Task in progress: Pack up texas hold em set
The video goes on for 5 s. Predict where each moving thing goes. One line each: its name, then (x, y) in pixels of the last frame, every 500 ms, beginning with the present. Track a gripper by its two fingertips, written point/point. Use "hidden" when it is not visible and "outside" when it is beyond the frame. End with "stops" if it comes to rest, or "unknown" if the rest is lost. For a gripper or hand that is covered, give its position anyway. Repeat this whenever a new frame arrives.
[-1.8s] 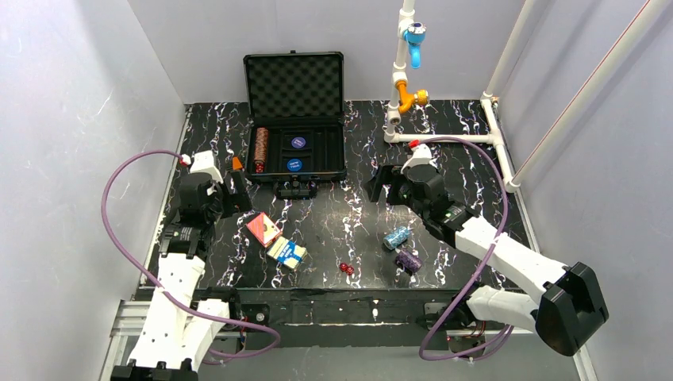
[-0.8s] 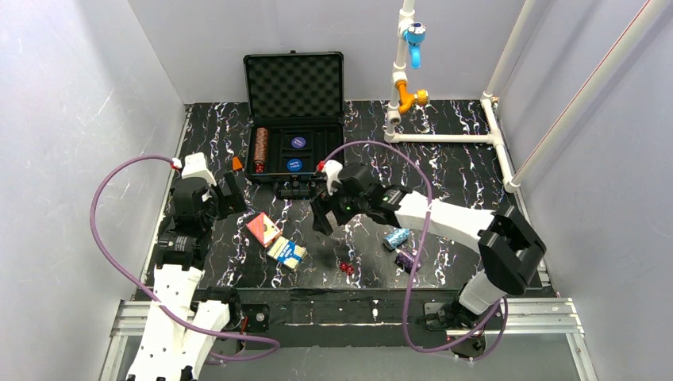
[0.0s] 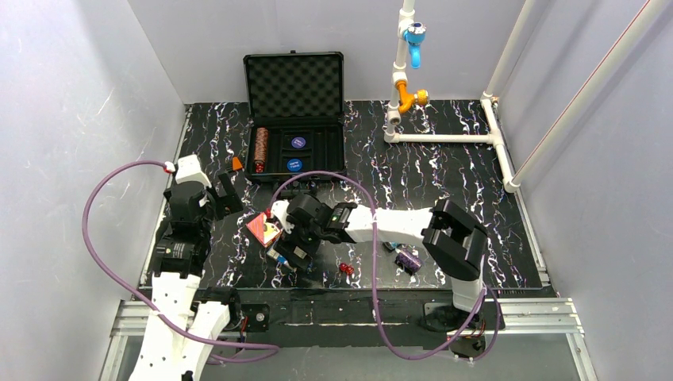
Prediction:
black poker case: (296, 122) (296, 122) (296, 122) (296, 122) (296, 122) (296, 122) (296, 122) (296, 122) (296, 122) (296, 122) (281, 132)
blue and yellow card deck: (287, 253) (287, 253) (288, 253) (291, 252) (297, 251) (303, 251) hidden hidden hidden hidden hidden
robot's left gripper: (200, 200)/(233, 191) (187, 204)/(221, 192) (185, 205)/(219, 192) (185, 205)/(219, 192) (186, 204)/(220, 192) (201, 198)/(234, 190) (227, 178)/(250, 171) (230, 170)/(244, 165) (239, 171)/(250, 169) (246, 170)/(246, 170) (235, 194)/(235, 194)
robot's right gripper: (290, 265)/(303, 240) (285, 260)/(299, 235) (282, 262)/(297, 237) (281, 263)/(296, 239) (283, 260)/(295, 241) (307, 249)/(321, 230) (337, 228)/(355, 214) stops

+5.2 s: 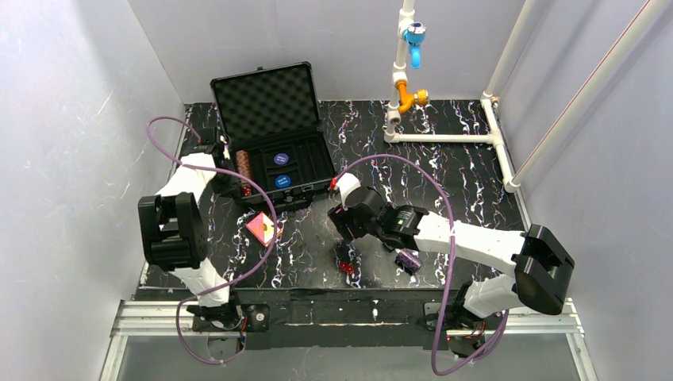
black poker case: (274, 137) (259, 146) (253, 140) (251, 142) (249, 146) (249, 152) stops
red card deck: (264, 229) (264, 238) (264, 238) (264, 238) (265, 238) (269, 243) (274, 249) stops
robot's left gripper: (235, 195)/(235, 195) (232, 218)/(232, 218) (228, 211)/(228, 211) (230, 212)/(230, 212) (240, 221)/(240, 221) (247, 229)/(248, 228) (241, 243)/(254, 232) (229, 244)/(254, 227) (215, 230)/(246, 218) stops
robot's right gripper: (338, 228)/(356, 214) (334, 227)/(352, 213) (333, 227)/(351, 213) (331, 223)/(349, 209) (323, 209)/(342, 196) (327, 211)/(346, 198) (321, 204)/(341, 192) (317, 193)/(335, 177) (316, 190)/(325, 168) (310, 179)/(310, 155) (316, 198)/(308, 177)

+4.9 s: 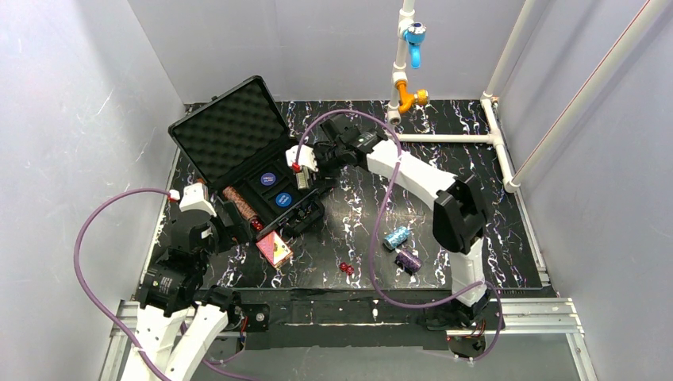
blue and yellow card deck: (304, 180) (301, 190) (293, 191) (284, 194) stops
robot's right gripper: (314, 187)/(310, 165) (314, 199)/(305, 179) (305, 193)/(293, 174) (298, 194)/(285, 177) (293, 197)/(280, 181) (289, 201)/(271, 180) (294, 201)/(276, 179) (274, 172)/(279, 147) (264, 160)/(276, 152) (258, 174)/(269, 167) (258, 180)/(269, 172)

